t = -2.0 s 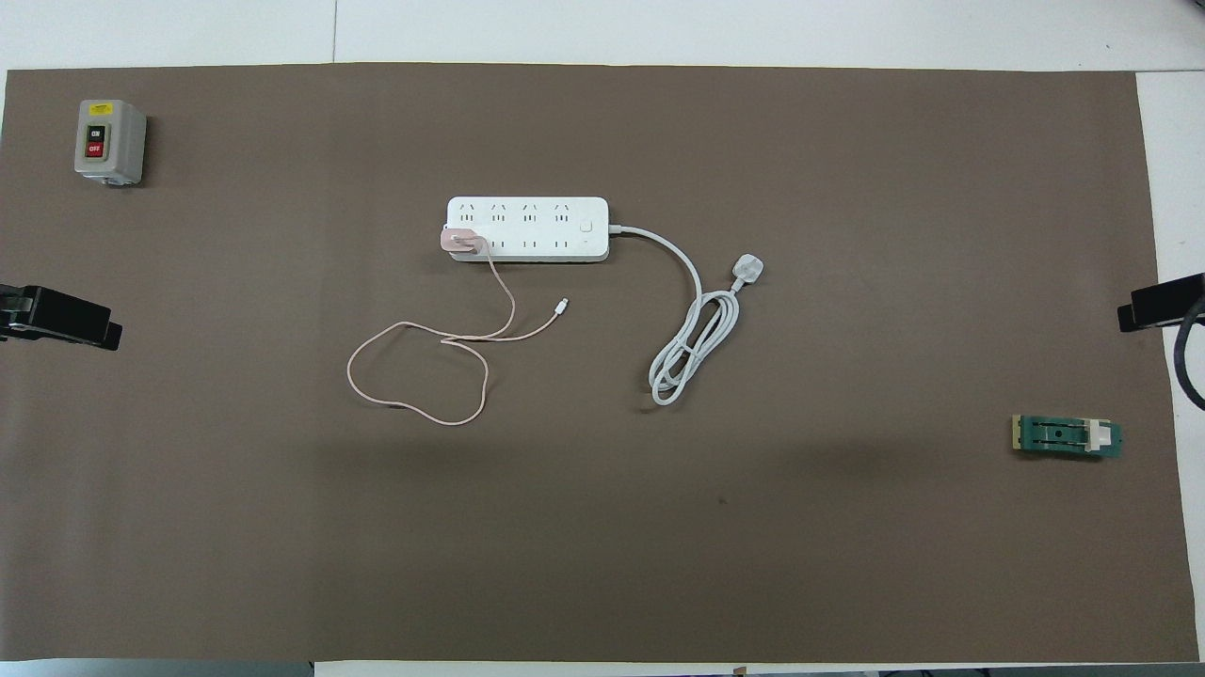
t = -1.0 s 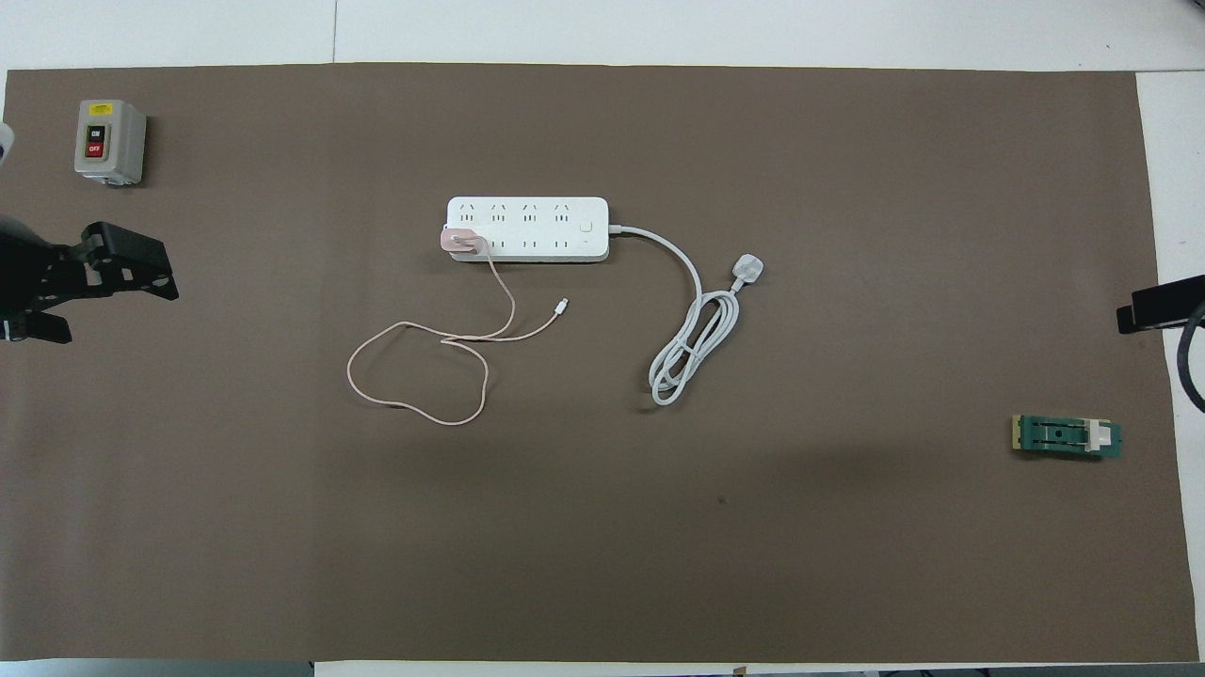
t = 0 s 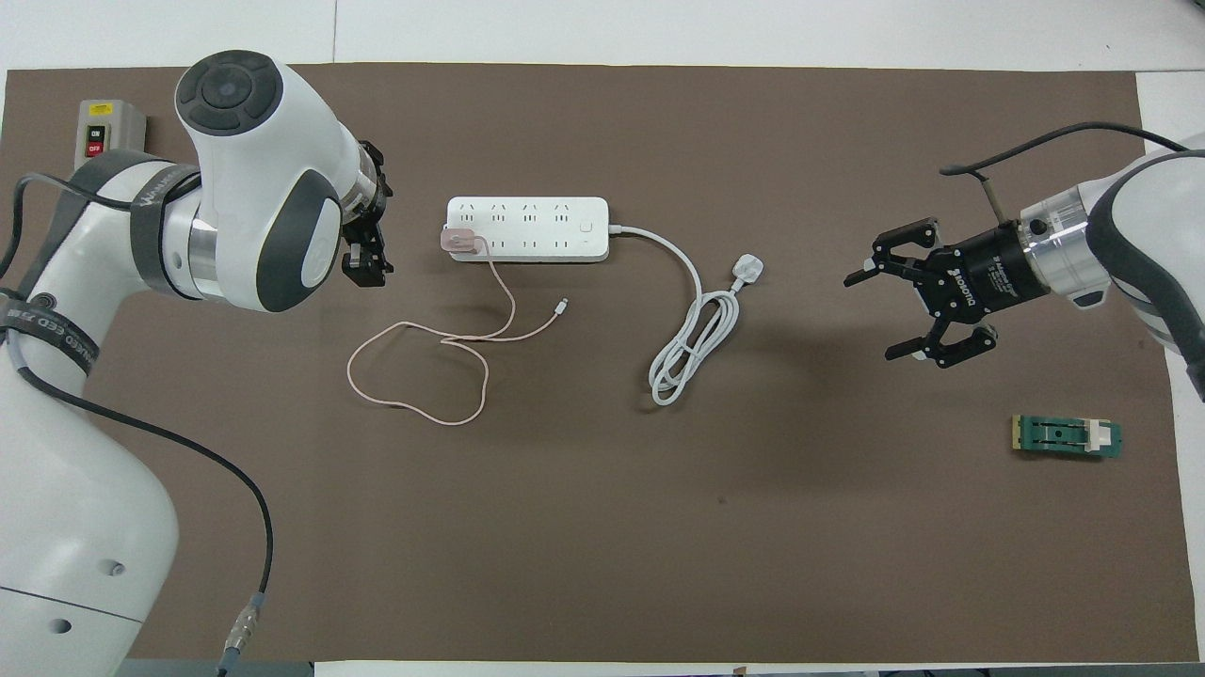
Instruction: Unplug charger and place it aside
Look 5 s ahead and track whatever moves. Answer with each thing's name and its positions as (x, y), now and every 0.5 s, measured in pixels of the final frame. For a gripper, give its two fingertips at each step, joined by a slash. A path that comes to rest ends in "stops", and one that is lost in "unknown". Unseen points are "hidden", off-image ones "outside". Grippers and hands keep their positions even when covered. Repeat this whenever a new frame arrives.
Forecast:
robot's left gripper: (381, 195)/(382, 265) (424, 198)/(430, 265) (451, 191)/(456, 258) (463, 207)/(467, 268) (467, 228)/(468, 250) (467, 228)/(468, 250) (467, 228)/(468, 250) (467, 228)/(467, 250) (467, 229)/(468, 250) (462, 223)/(461, 245) (451, 226)/(445, 249)
robot's right gripper: (887, 350)/(848, 285) (774, 327)/(754, 258) (687, 280)/(677, 213) (604, 244)/(604, 182) (566, 261)/(566, 199) (556, 268)/(554, 205) (571, 261)/(567, 198) (589, 261)/(586, 201) stops

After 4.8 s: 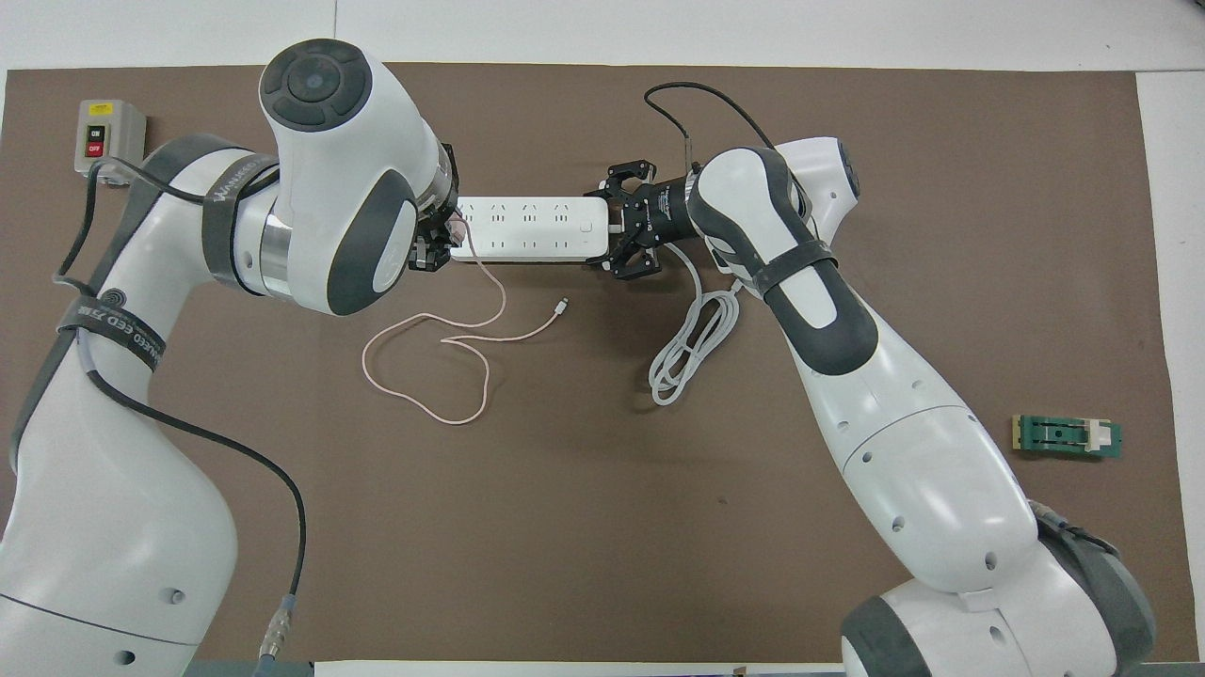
pink charger with cable: (448, 229) (417, 262) (315, 309) (203, 336) hidden (186, 416) stops
robot's left gripper: (451, 216)/(448, 240) (431, 263)/(414, 281) (336, 306)/(310, 315) (233, 338)/(208, 340) (247, 386)/(225, 388) (178, 399)/(119, 409) (98, 358)/(17, 373) (34, 329)/outside (56, 333)/outside (96, 333)/outside (120, 320)/(15, 333)
robot's right gripper: (589, 259)/(585, 201) (587, 262)/(583, 201) (588, 262)/(583, 201) (631, 265)/(622, 203) (700, 272)/(686, 206) (819, 279)/(784, 212) (992, 277)/(926, 231) (1145, 253)/(1056, 250) outside/(1155, 314) outside/(1151, 318) outside/(1146, 312)

